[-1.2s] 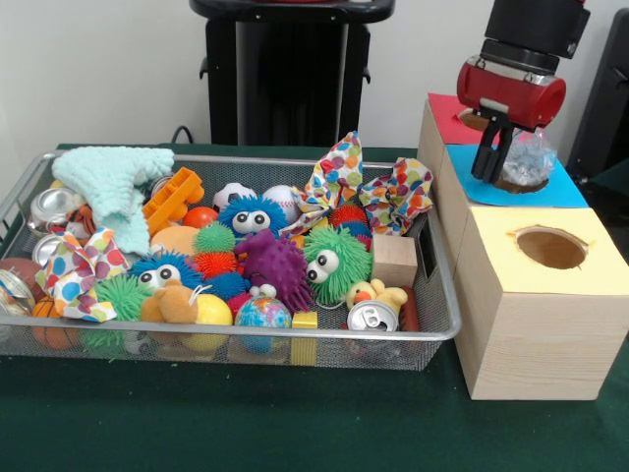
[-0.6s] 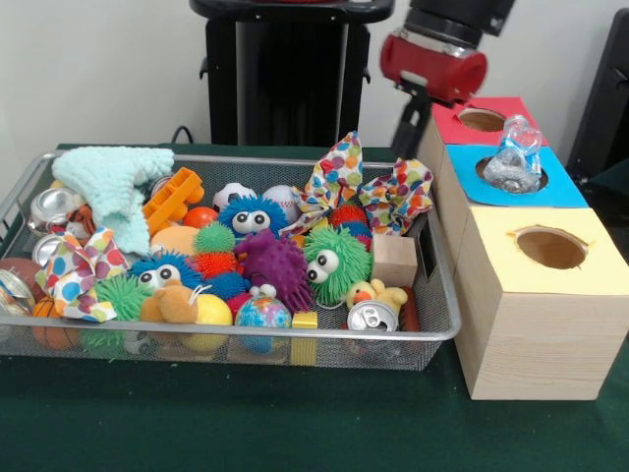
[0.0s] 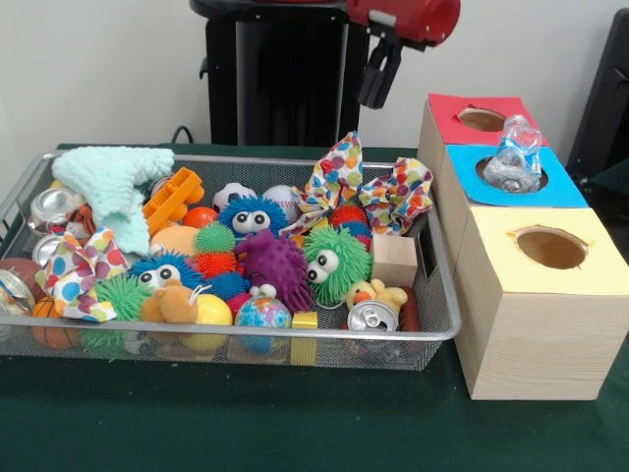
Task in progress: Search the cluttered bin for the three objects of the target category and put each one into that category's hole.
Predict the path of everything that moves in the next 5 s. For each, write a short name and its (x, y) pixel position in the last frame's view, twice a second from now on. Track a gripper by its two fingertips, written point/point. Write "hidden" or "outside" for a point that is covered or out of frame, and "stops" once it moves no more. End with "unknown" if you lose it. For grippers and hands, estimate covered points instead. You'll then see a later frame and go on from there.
gripper: (360, 105)/(360, 105) (380, 86)/(380, 86) (415, 93)/(415, 93) (446, 122)/(446, 122) (452, 140)/(452, 140) (482, 137)/(482, 137) (496, 147)/(496, 147) (476, 170)/(476, 170) (473, 187)/(473, 187) (498, 193)/(498, 193) (497, 198)/(497, 198)

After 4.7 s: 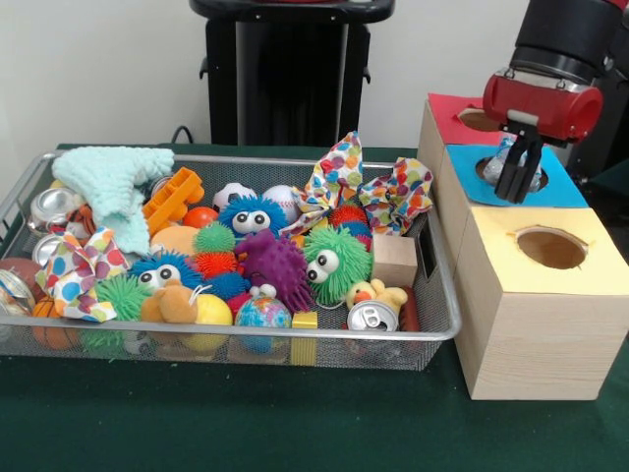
crushed clear plastic bottle: (515, 155) (515, 156) (515, 157) (513, 158) (511, 159) (511, 163) (511, 178) hidden hidden hidden hidden
gripper: (500, 195)/(500, 195) (496, 201)/(496, 201) (494, 205)/(494, 205) (504, 204)/(504, 204) (519, 203)/(519, 203) (521, 202)/(521, 202) (517, 190)/(517, 190) (512, 186)/(512, 186) (509, 165)/(509, 165) (499, 140)/(499, 140) (466, 132)/(466, 132)

